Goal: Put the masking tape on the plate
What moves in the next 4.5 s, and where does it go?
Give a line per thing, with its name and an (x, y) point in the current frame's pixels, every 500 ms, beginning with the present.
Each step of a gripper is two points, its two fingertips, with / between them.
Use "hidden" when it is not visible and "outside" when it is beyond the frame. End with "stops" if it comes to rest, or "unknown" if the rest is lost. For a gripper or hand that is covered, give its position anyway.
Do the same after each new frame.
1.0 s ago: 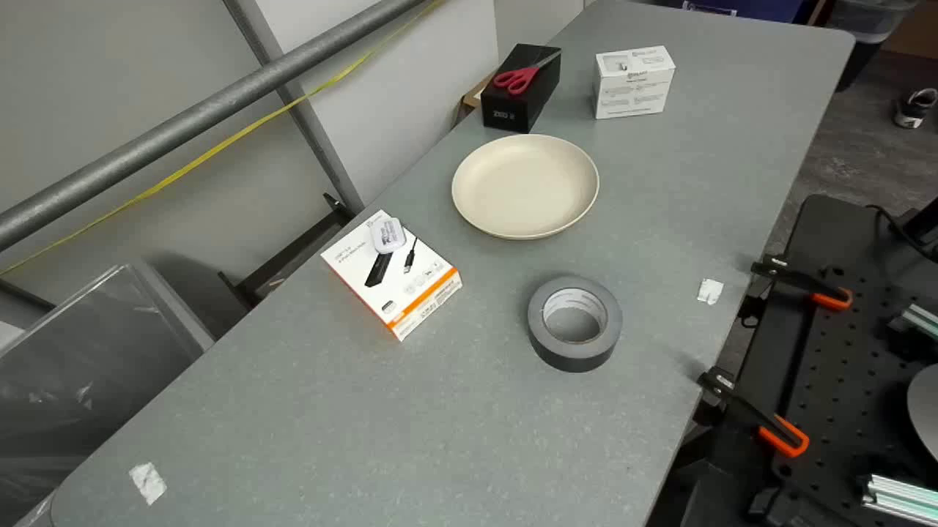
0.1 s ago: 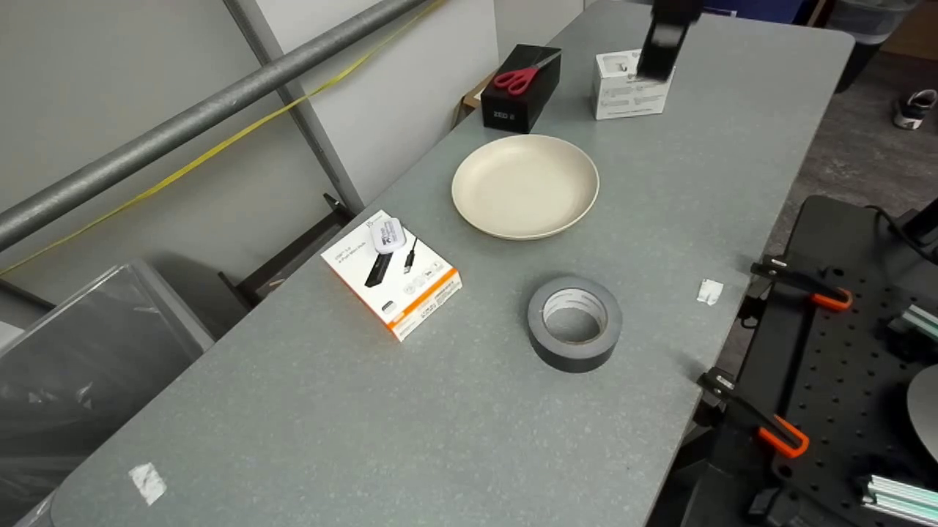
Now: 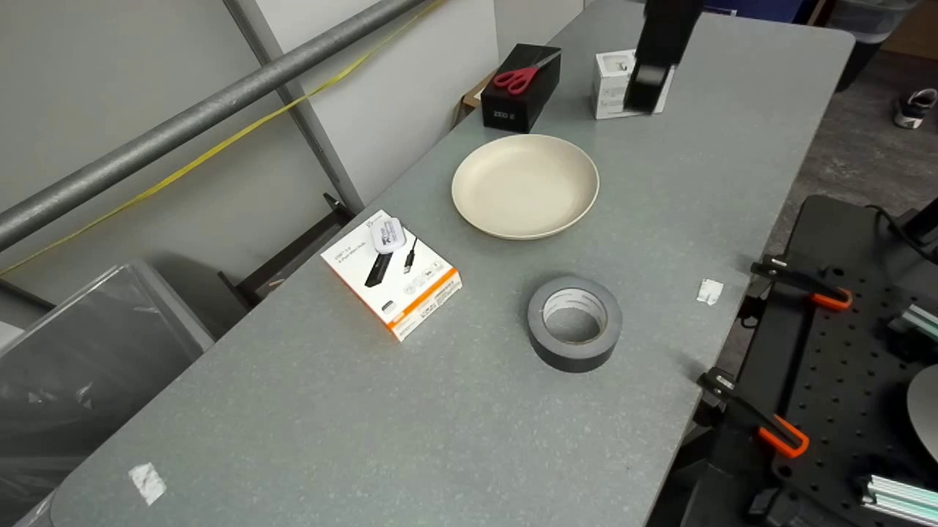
gray tape roll: (575, 324) (575, 324) (575, 324) (575, 324) (571, 324) (558, 302) (547, 233) (532, 161) (516, 175) (517, 191)
robot gripper: (639, 113)/(645, 94) (609, 208)/(617, 177) (593, 229)/(600, 196) (577, 279)/(585, 243) (562, 314)/(570, 281) (554, 288)/(562, 273) (552, 224)/(566, 214) (546, 159)/(562, 152) (530, 175)/(549, 168) (524, 188)/(554, 178)

